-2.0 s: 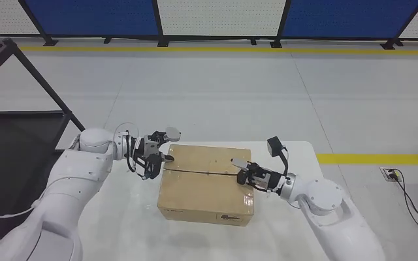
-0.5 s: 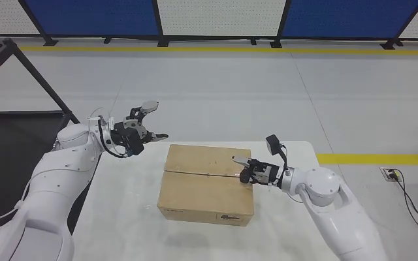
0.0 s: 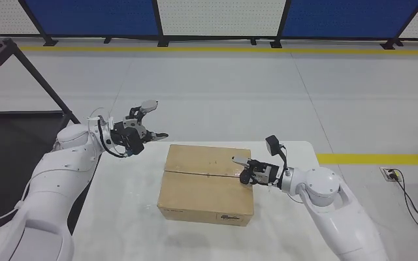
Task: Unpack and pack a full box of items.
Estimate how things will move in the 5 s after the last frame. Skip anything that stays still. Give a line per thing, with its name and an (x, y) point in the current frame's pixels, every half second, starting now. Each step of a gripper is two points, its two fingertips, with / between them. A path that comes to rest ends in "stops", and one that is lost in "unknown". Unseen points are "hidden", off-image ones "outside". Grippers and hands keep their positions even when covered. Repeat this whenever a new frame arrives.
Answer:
robot's left gripper: (155, 100)/(167, 138) (116, 110)/(149, 137) (116, 130)/(153, 152) (113, 132)/(149, 154) (101, 166)/(141, 178) (106, 199)/(138, 213) (117, 200)/(144, 218) (133, 196)/(156, 219) (140, 191)/(161, 214) (140, 187)/(162, 209) (137, 185)/(161, 206)

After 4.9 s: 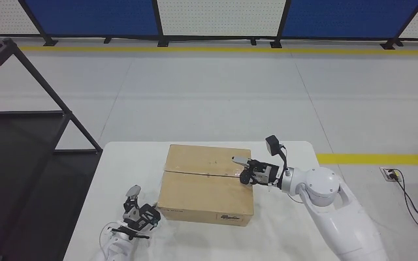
robot's left gripper: (133, 185)/(159, 205) (140, 184)/(162, 205) (140, 183)/(160, 200) (135, 187)/(148, 194) (125, 182)/(140, 188) (116, 177)/(135, 182) (112, 169)/(133, 174) (107, 166)/(130, 170) (100, 163)/(124, 166) (100, 155)/(127, 158) (110, 142)/(137, 147)

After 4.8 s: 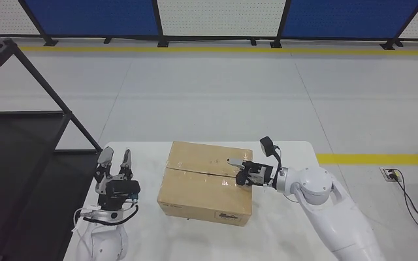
robot's left gripper: (104, 147)/(131, 151) (119, 141)/(146, 146) (134, 140)/(159, 147) (143, 142)/(168, 149) (151, 143)/(174, 151) (160, 146)/(181, 153) (167, 147)/(187, 155) (174, 151)/(193, 159) (182, 152)/(202, 163) (186, 153)/(204, 164) (173, 152)/(194, 162)

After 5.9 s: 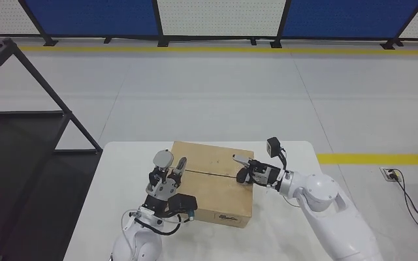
robot's left gripper: (163, 151)/(186, 160) (158, 142)/(181, 151) (161, 132)/(186, 145) (170, 130)/(192, 144) (179, 127)/(199, 143) (199, 135)/(214, 151) (208, 146)/(222, 161) (205, 144)/(221, 159) (207, 144)/(222, 159) (207, 143)/(222, 158) (212, 143)/(227, 158)

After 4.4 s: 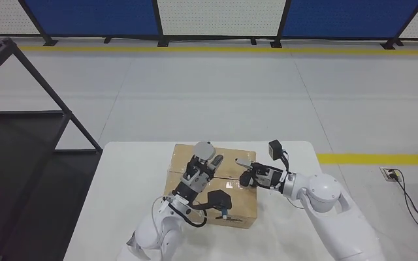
robot's left gripper: (206, 143)/(222, 158) (210, 142)/(226, 158) (211, 141)/(227, 155) (198, 121)/(223, 139) (152, 112)/(197, 130) (95, 168)/(147, 166) (105, 188)/(143, 188) (122, 183)/(153, 189) stops
robot's right gripper: (237, 158)/(242, 180) (235, 158)/(241, 180) (235, 158)/(241, 180) (234, 159)/(241, 181) (234, 160)/(240, 181) (232, 160)/(240, 180) (235, 160)/(245, 181) (236, 165)/(248, 185) (232, 168)/(248, 186) (233, 166)/(248, 184) (234, 169)/(245, 181)

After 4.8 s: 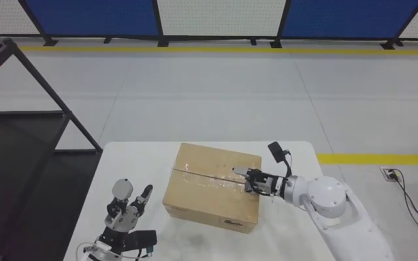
robot's left gripper: (122, 181)/(152, 187) (122, 180)/(153, 186) (122, 178)/(152, 184) (123, 177)/(153, 184) (105, 184)/(147, 190) (95, 170)/(138, 179) (130, 166)/(156, 186) (151, 177)/(171, 199) (133, 177)/(162, 194) (111, 175)/(152, 189) (120, 183)/(160, 196)
robot's right gripper: (233, 167)/(248, 184) (239, 174)/(241, 175) (236, 170)/(252, 183) (233, 175)/(254, 183) (233, 177)/(251, 183) (239, 180)/(255, 180) (245, 182)/(260, 180) (233, 192)/(254, 187) (231, 187)/(255, 184) (231, 187)/(264, 177) (238, 190)/(283, 172)

